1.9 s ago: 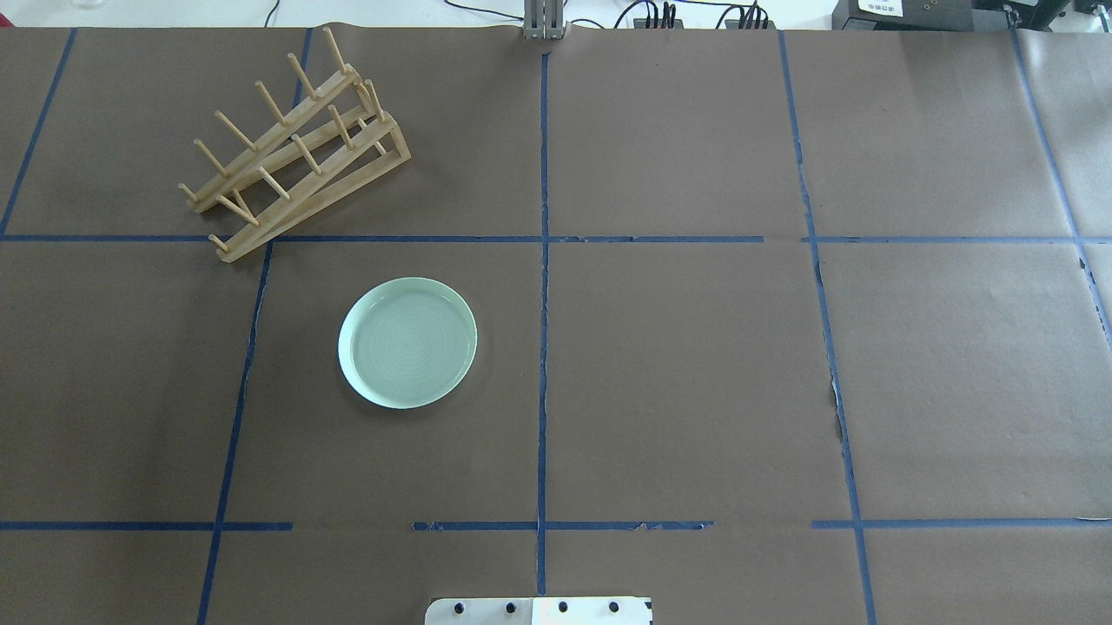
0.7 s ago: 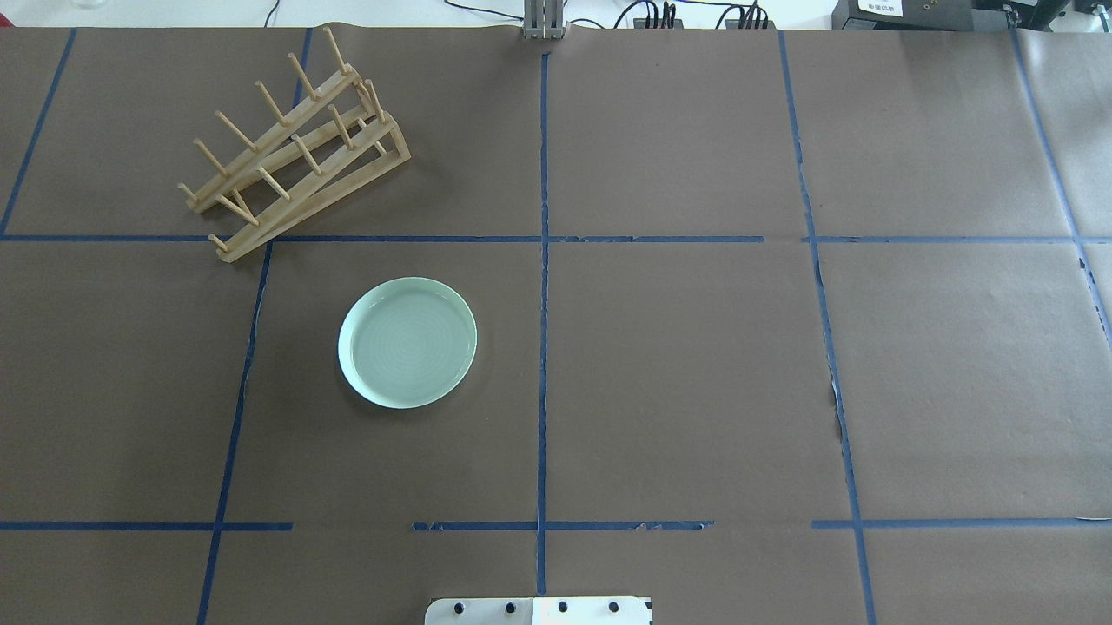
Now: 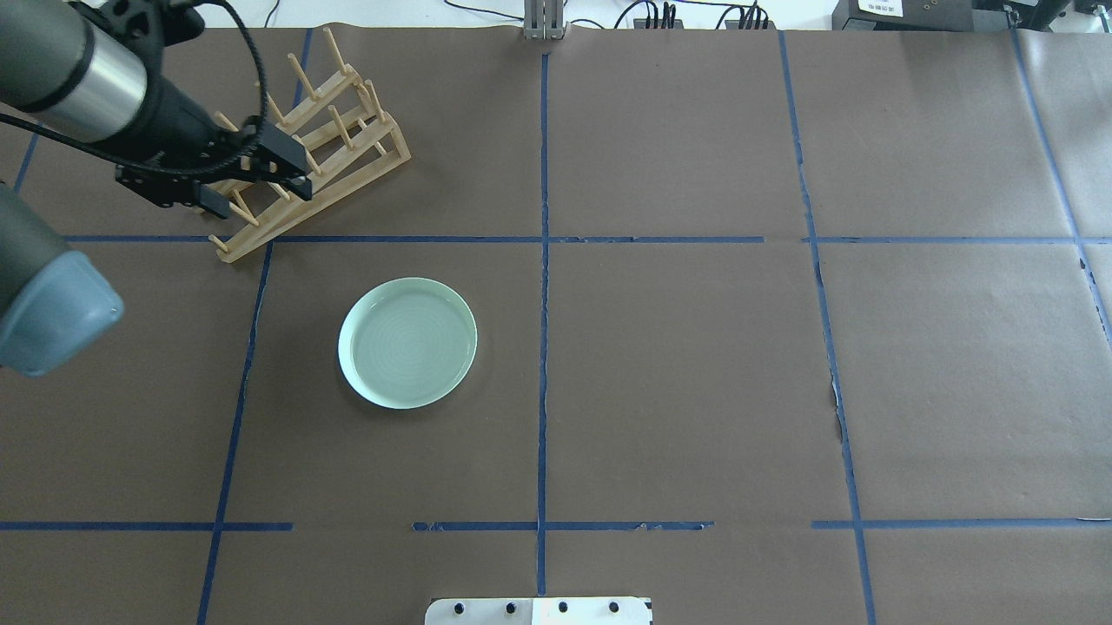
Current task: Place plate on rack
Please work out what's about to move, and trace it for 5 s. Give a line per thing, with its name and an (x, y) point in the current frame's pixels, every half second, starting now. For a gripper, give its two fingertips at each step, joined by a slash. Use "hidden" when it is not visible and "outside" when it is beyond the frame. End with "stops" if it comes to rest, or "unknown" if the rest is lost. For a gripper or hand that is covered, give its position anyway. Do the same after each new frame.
pale green plate: (407, 342) (407, 342) (407, 342) (407, 342) (407, 342) (402, 344) (389, 322) (284, 170) (243, 76) (241, 39) (250, 50)
robot's left gripper: (216, 207)/(290, 190) (374, 268)/(450, 256) (436, 344)/(503, 341) (441, 354)/(503, 351) (449, 353)/(498, 352) (469, 352)/(479, 352) (463, 315)/(467, 314) (370, 152)/(373, 151) outside outside outside

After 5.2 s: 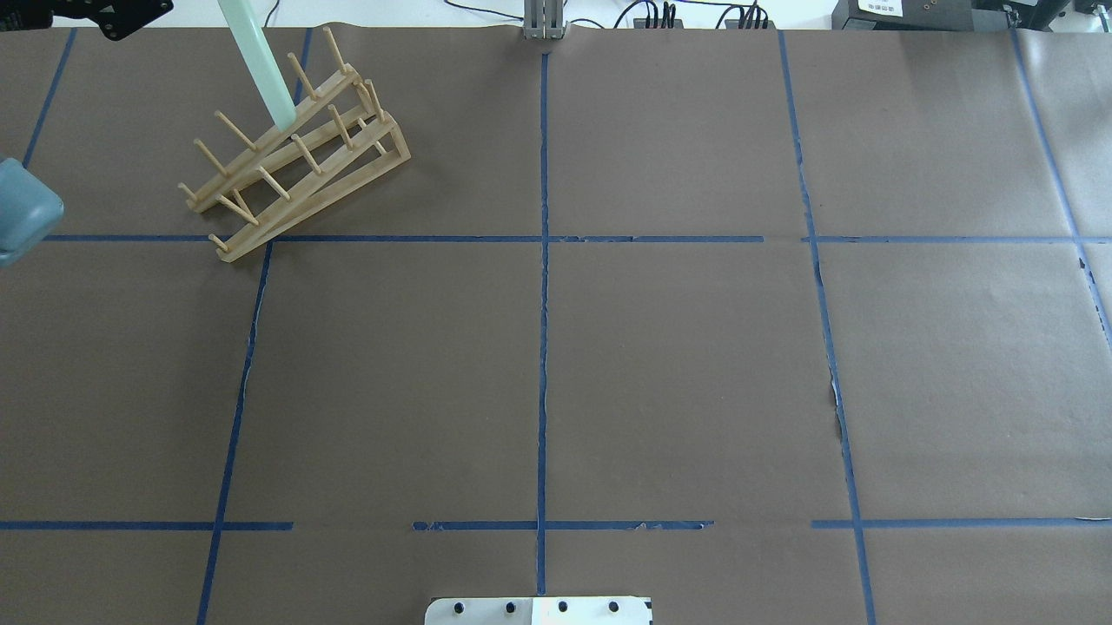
pale green plate: (254, 49) (296, 27) (318, 34) (320, 35) (319, 35) (317, 37) (325, 57) (330, 69) (333, 77) (337, 68) (337, 68)
robot's left gripper: outside outside outside outside outside outside (304, 2)/outside (314, 20)/(315, 19) (312, 28)/(313, 17) (295, 54)/outside (240, 31)/outside

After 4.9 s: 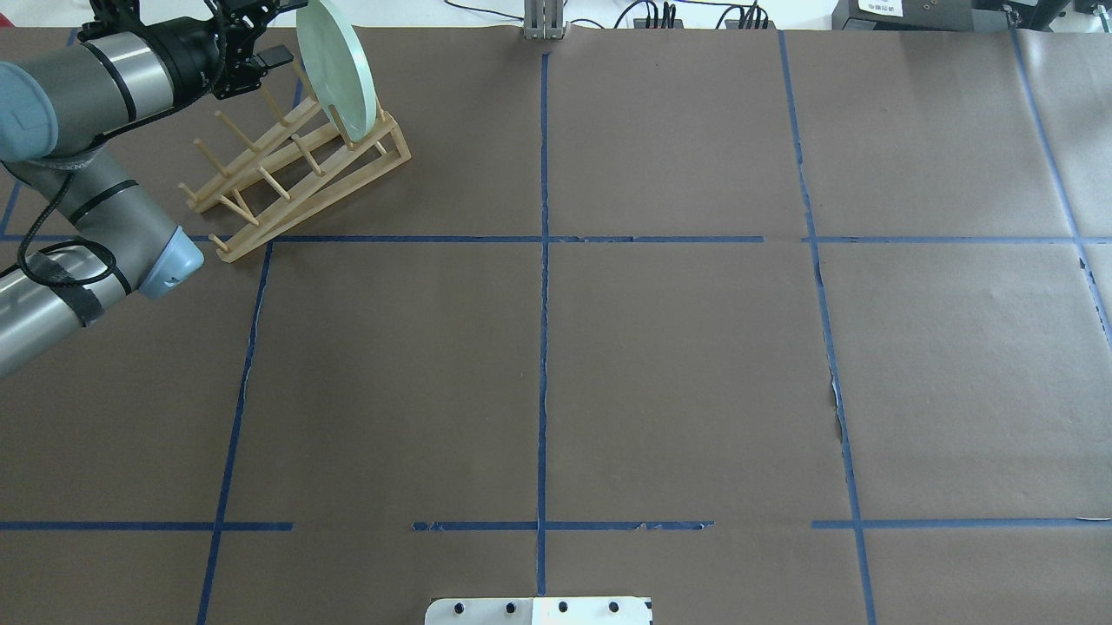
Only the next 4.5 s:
robot's left gripper: (258, 38)/outside (153, 25)/(204, 6) (60, 40)/(133, 51) outside/(46, 125) outside outside outside outside outside outside

